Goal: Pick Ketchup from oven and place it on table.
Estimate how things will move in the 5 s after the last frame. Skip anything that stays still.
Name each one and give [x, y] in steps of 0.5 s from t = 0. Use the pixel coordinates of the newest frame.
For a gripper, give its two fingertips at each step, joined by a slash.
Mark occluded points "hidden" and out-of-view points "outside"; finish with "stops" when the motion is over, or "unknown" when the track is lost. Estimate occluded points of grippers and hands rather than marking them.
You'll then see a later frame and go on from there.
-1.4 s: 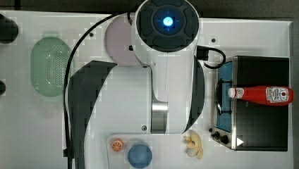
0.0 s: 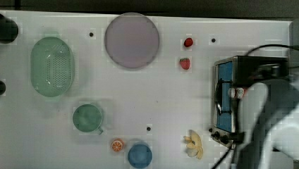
gripper: [272, 108]/[268, 80] [296, 115]/[296, 88] [277, 113]/[278, 88] [269, 104]/[270, 86] [278, 102]/[279, 83] [240, 59]/[233, 35] [158, 78]/[147, 62] [172, 88]/[163, 75] [165, 104]/[156, 93] [166, 93]/[154, 78] [173, 81]/[158, 61]

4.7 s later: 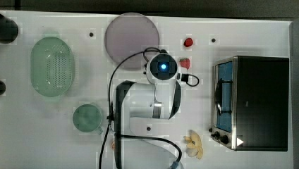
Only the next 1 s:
gripper: [166, 88]/[153, 71] [180, 63]/[162, 38] [176, 63]/[155, 35]

